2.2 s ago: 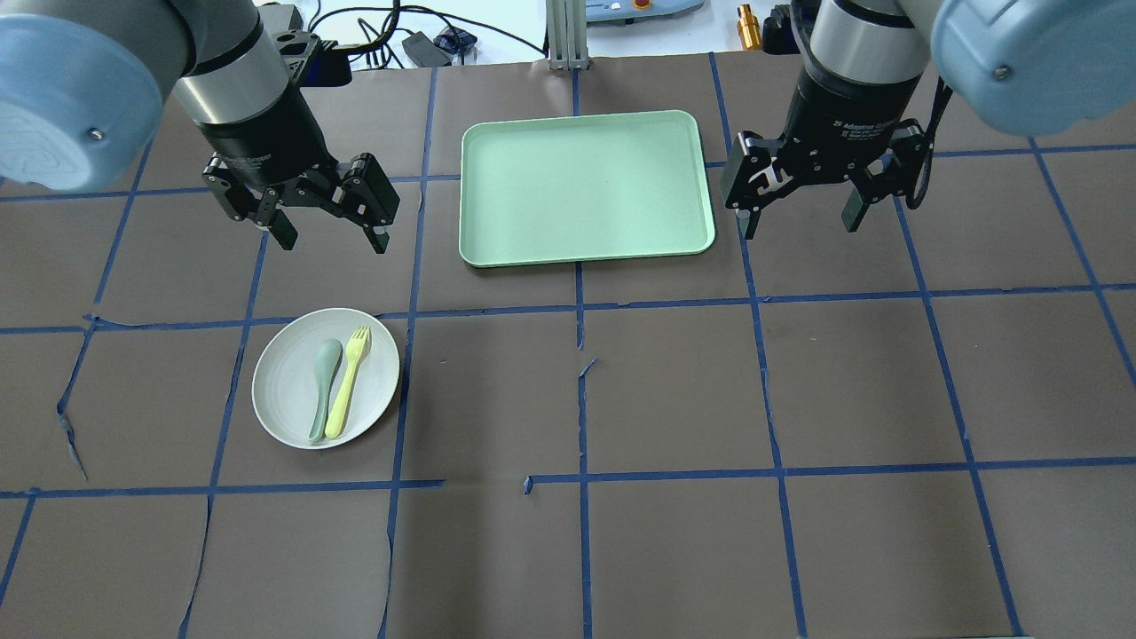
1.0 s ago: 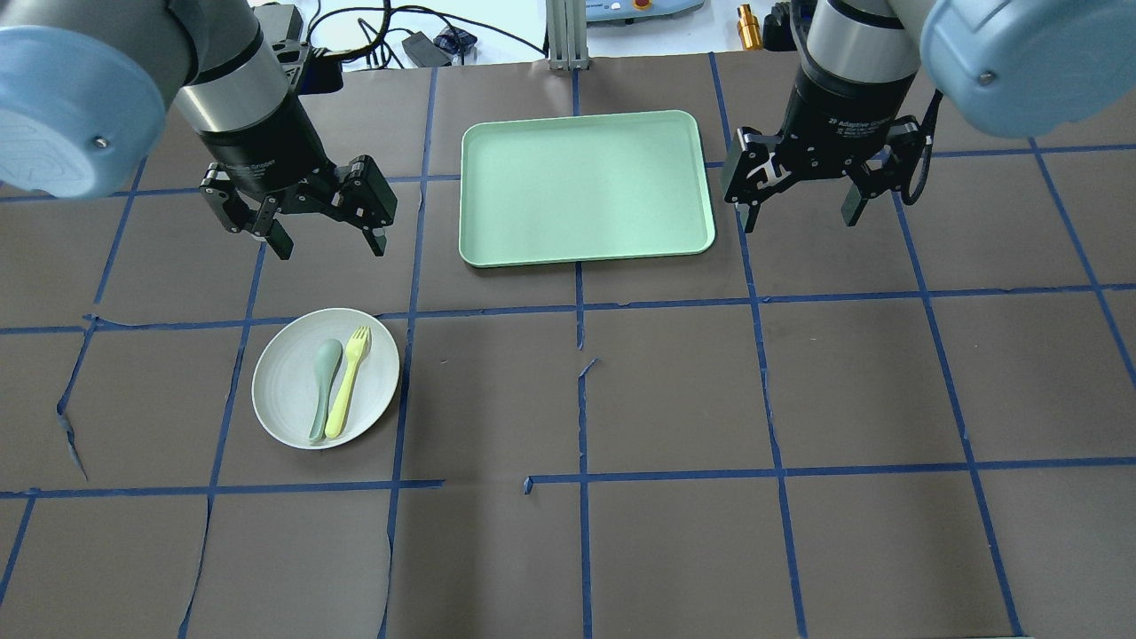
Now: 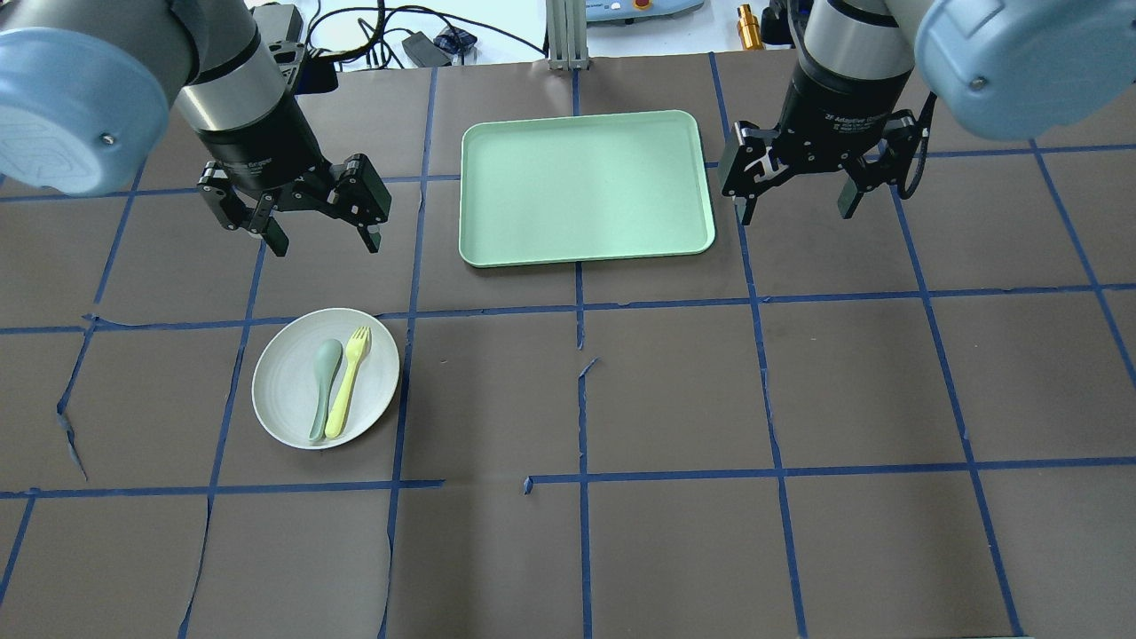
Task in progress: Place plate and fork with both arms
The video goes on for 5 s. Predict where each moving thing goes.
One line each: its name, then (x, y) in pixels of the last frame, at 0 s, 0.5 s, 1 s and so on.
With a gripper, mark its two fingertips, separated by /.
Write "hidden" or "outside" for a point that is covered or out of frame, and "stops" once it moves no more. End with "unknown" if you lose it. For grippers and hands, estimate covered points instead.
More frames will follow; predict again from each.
white round plate: (325, 378) (325, 378) (325, 378) (325, 378) (325, 378) (325, 378) (325, 378) (322, 377) (321, 313) (369, 239) (474, 170)
yellow fork: (348, 380) (348, 380) (348, 380) (348, 380) (348, 380) (348, 380) (348, 380) (343, 378) (346, 317) (393, 243) (491, 174)
pale green spoon: (325, 385) (325, 385) (325, 385) (325, 385) (325, 385) (325, 385) (325, 385) (322, 382) (326, 322) (375, 249) (475, 181)
robot's left gripper: (290, 252)/(374, 248) (290, 260)/(373, 255) (288, 263)/(372, 258) (240, 275)/(319, 265) (191, 320)/(257, 315) (209, 359)/(265, 356) (235, 384)/(283, 380) (259, 382)/(272, 381) (255, 328)/(258, 328) (284, 254)/(287, 253) (410, 192)/(413, 191)
robot's right gripper: (747, 218)/(839, 213) (746, 219)/(837, 214) (745, 216)/(835, 210) (738, 224)/(825, 219) (734, 228)/(818, 223) (733, 240)/(816, 236) stops

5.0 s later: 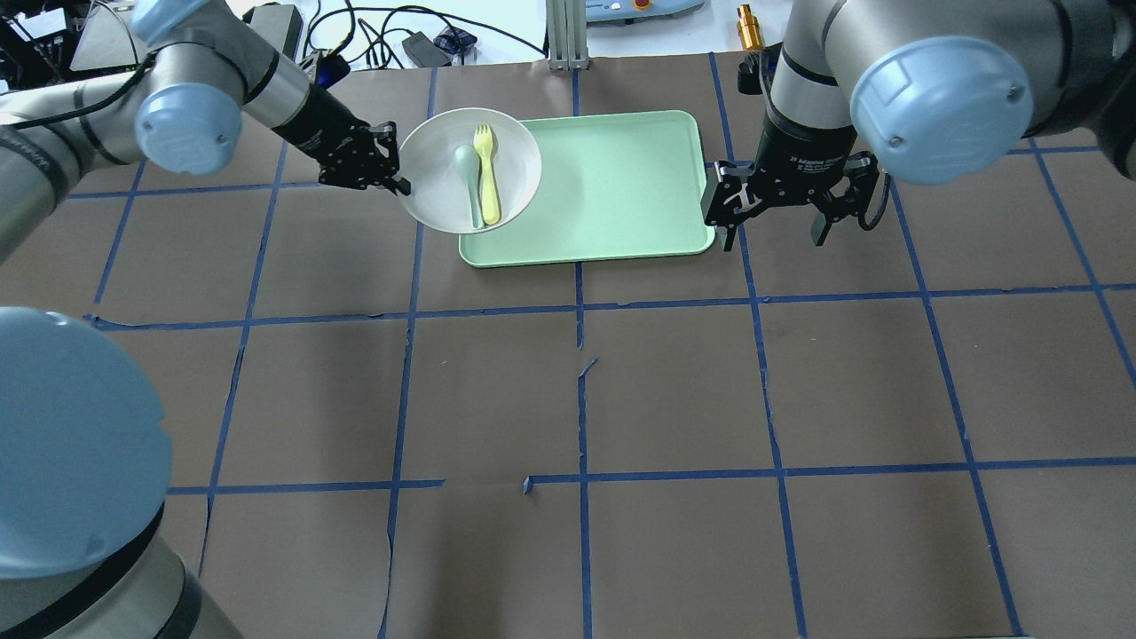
white round plate: (469, 170) (543, 170) (560, 178) (572, 187) stops
yellow fork: (486, 174) (557, 174) (575, 182) (586, 191) stops
pale green spoon: (470, 181) (541, 181) (558, 188) (568, 196) stops
robot's left gripper: (403, 195)/(405, 193) (486, 188)/(489, 187) (504, 198)/(506, 197) (515, 204)/(518, 202) (482, 185)/(521, 170) (360, 181)/(415, 176) (321, 197)/(377, 194) stops
robot's right gripper: (730, 245)/(813, 241) (730, 258)/(811, 254) (730, 257)/(811, 253) (728, 252)/(809, 246) (711, 206)/(787, 200) (647, 155)/(709, 148) (609, 171)/(645, 166) (589, 185)/(620, 182) (587, 196)/(614, 193) (584, 201)/(611, 198) (594, 201)/(601, 200)

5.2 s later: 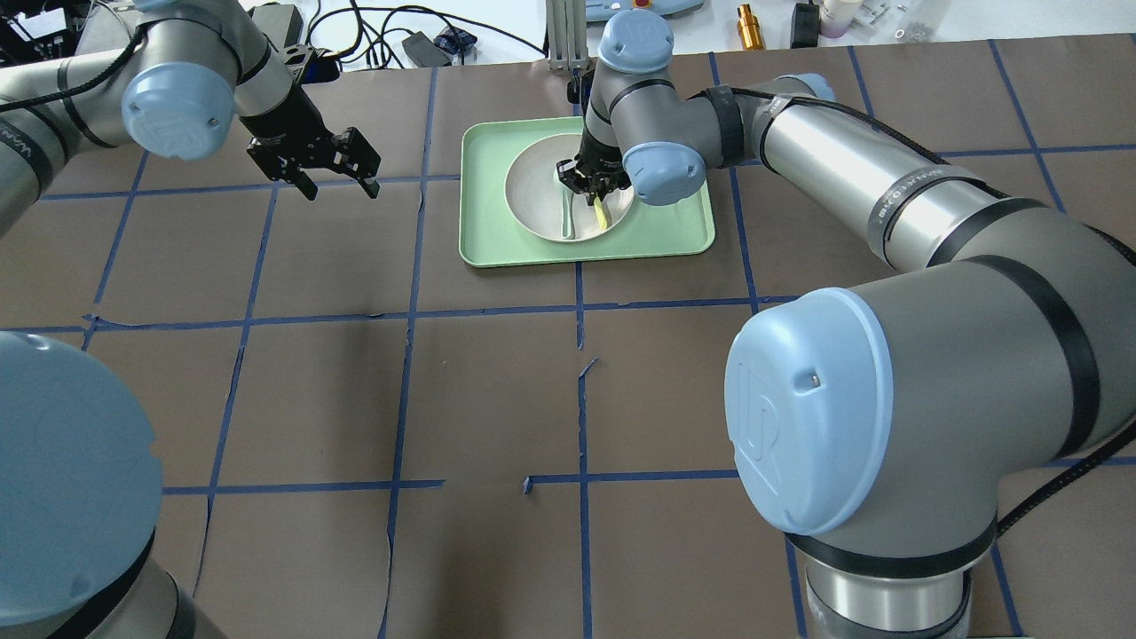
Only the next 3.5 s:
yellow fork: (595, 188) (601, 162) (651, 146) (680, 173) (680, 184) stops
robot's right gripper: (594, 198)/(600, 198) (594, 170)/(600, 169) (654, 157)/(661, 157) (684, 189)/(690, 189) (675, 187)/(705, 184) (668, 171)/(734, 166) (692, 179)/(769, 172) (714, 187)/(803, 177)

